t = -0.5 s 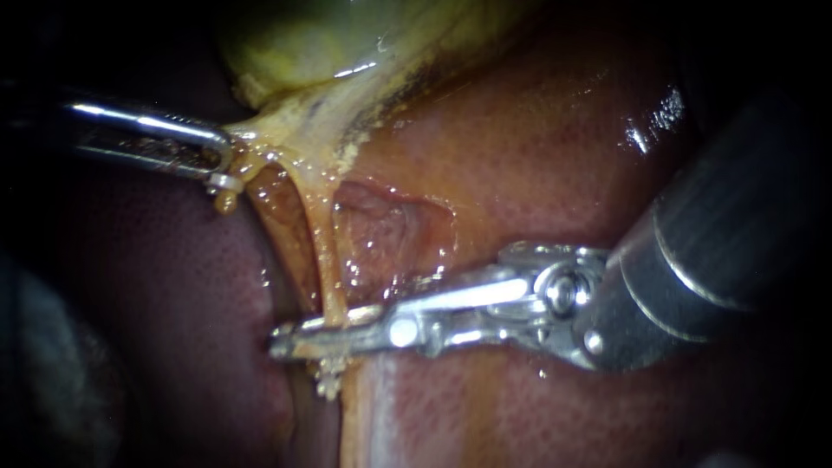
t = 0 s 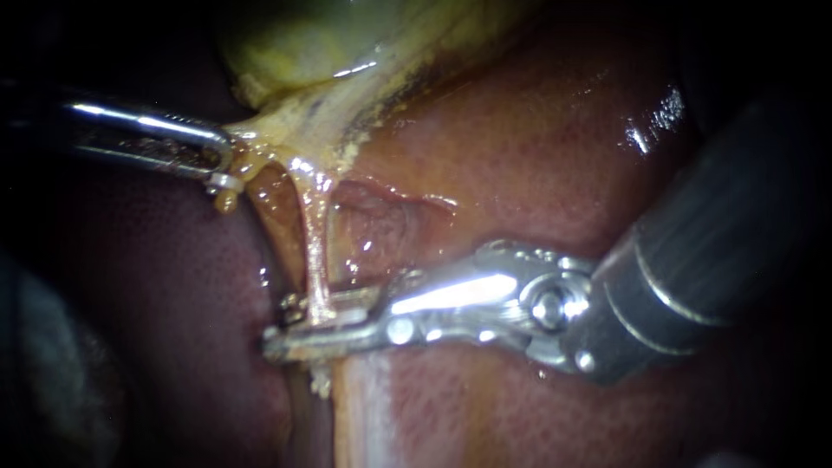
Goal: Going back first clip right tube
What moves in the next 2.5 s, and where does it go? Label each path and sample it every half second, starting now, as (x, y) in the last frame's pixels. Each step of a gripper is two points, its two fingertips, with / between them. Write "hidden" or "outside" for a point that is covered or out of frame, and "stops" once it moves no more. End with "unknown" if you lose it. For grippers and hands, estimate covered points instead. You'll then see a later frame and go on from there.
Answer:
white surgical clip: (318, 338) (325, 333) (332, 328) (334, 326) (339, 328) (356, 335)
thin yellowish tissue tube: (317, 264) (322, 264) (327, 265) (329, 265) (335, 267) (359, 274)
left gripper: (235, 144)/(224, 175) (235, 144)/(223, 175) (234, 144)/(223, 175) (234, 144)/(222, 175) (242, 146)/(231, 178) (276, 155)/(264, 186)
right gripper: (268, 335)/(266, 354) (326, 301)/(322, 348) (385, 267)/(378, 342) (438, 244)/(434, 332) (478, 227)/(479, 318) (494, 230)/(495, 322)

